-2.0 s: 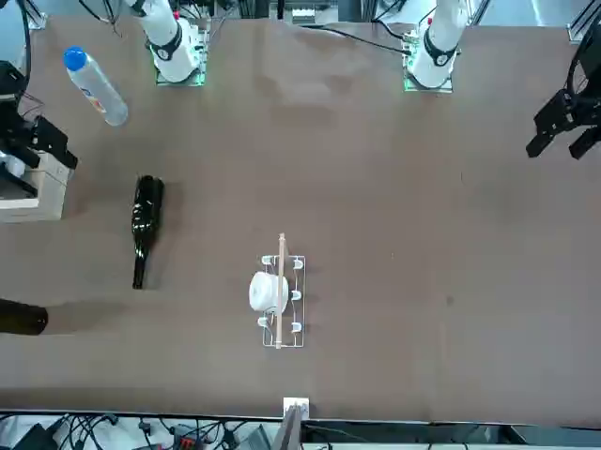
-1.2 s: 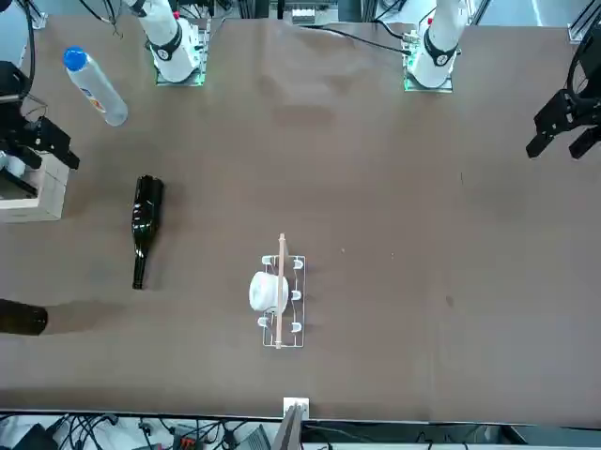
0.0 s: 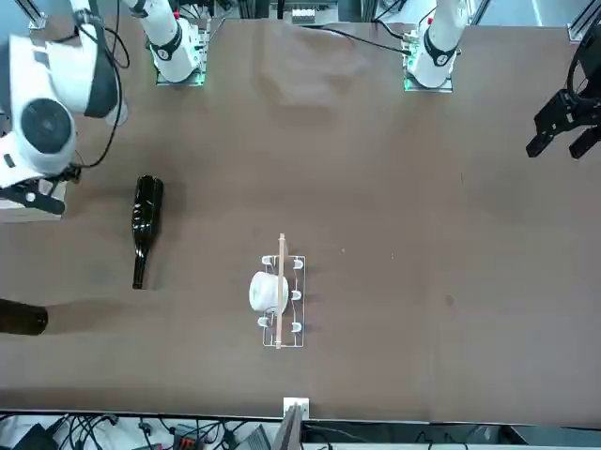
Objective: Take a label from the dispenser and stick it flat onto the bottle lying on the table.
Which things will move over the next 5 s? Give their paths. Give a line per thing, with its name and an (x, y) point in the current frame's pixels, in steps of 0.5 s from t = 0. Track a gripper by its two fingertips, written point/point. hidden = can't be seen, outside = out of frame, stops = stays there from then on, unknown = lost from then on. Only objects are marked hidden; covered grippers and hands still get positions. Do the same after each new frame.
left gripper: (62, 178)/(24, 169) (47, 170)/(20, 159) (28, 158)/(11, 148) (13, 150)/(4, 141) (11, 152)/(2, 143) (9, 153)/(1, 143) (8, 153)/(1, 144) stops

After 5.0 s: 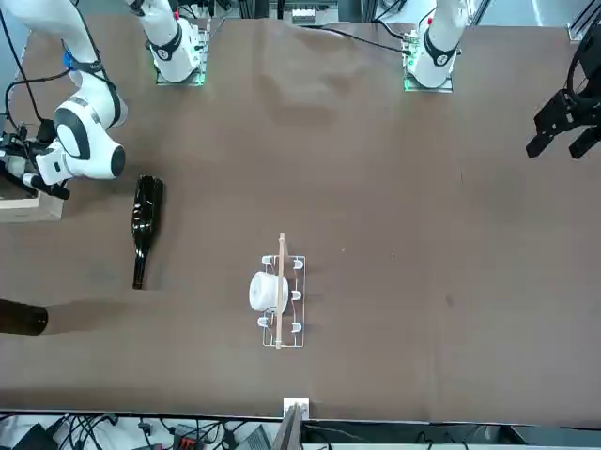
left gripper: (5, 150)/(3, 147) (5, 150)/(3, 147) (5, 150)/(3, 147) (7, 150)/(5, 147) (10, 150)/(7, 147) (12, 150)/(9, 146) (15, 151)/(12, 147) (15, 152)/(12, 147) (43, 165)/(39, 161) (80, 191)/(76, 187) (108, 202)/(104, 200)

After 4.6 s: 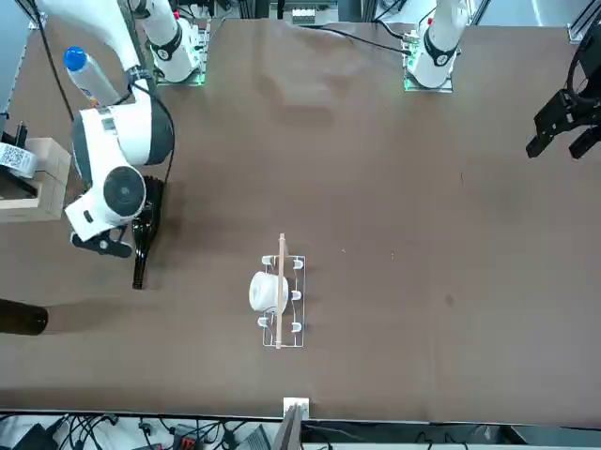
left gripper: (88, 195)/(85, 192) (115, 205)/(111, 203) (132, 209)/(128, 207) (136, 206)/(132, 204) (135, 202)/(132, 200) (136, 201)/(133, 199) (137, 203)/(134, 201) (138, 204)/(134, 202) (139, 205)/(135, 203) (141, 206)/(138, 204) (145, 207)/(141, 206)

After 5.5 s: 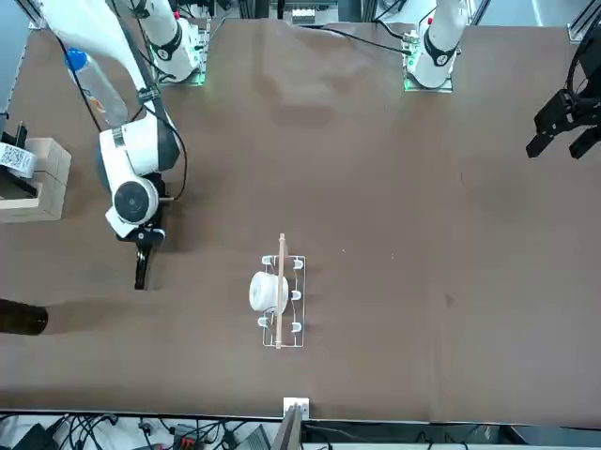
left gripper: (149, 208)/(146, 206) (154, 209)/(151, 207) (157, 209)/(153, 207) (158, 210)/(154, 208) (159, 210)/(155, 208) (160, 212)/(157, 210) (162, 213)/(158, 211) stops

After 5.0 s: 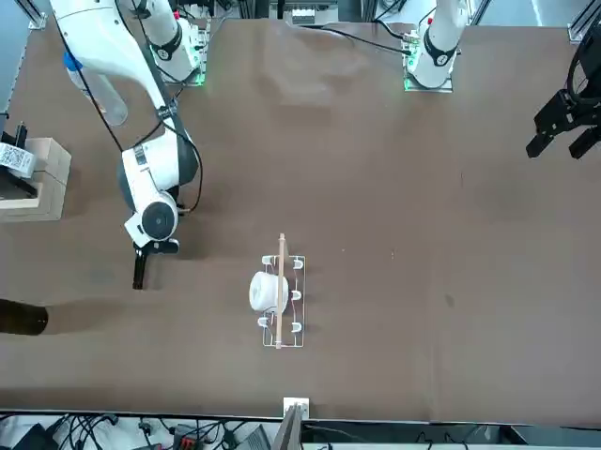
left gripper: (161, 217)/(158, 215) (161, 217)/(158, 216) (162, 218)/(159, 217) (163, 219)/(160, 217) (164, 220)/(161, 218) (167, 221)/(161, 219) (169, 223)/(161, 220) (173, 226)/(154, 220) (171, 225)/(146, 217) (168, 220)/(142, 213) (168, 216)/(142, 211)

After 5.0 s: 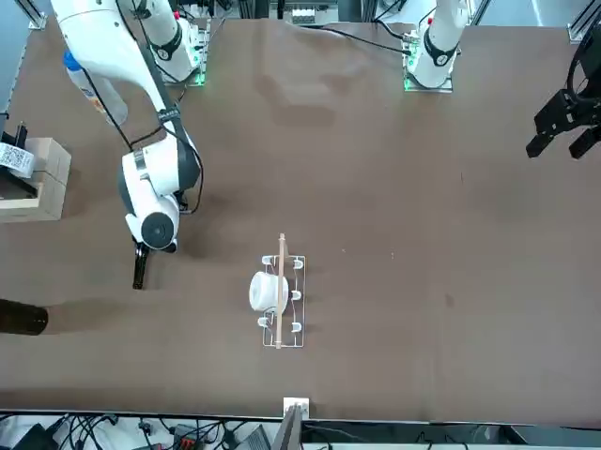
left gripper: (168, 216)/(142, 211) (168, 214)/(142, 209) (168, 213)/(143, 206) (168, 212)/(143, 205) (169, 211)/(143, 205) (169, 211)/(144, 205) (169, 212)/(144, 205) (169, 215)/(144, 206) (169, 218)/(144, 208) (167, 224)/(142, 211) (154, 225)/(128, 209)

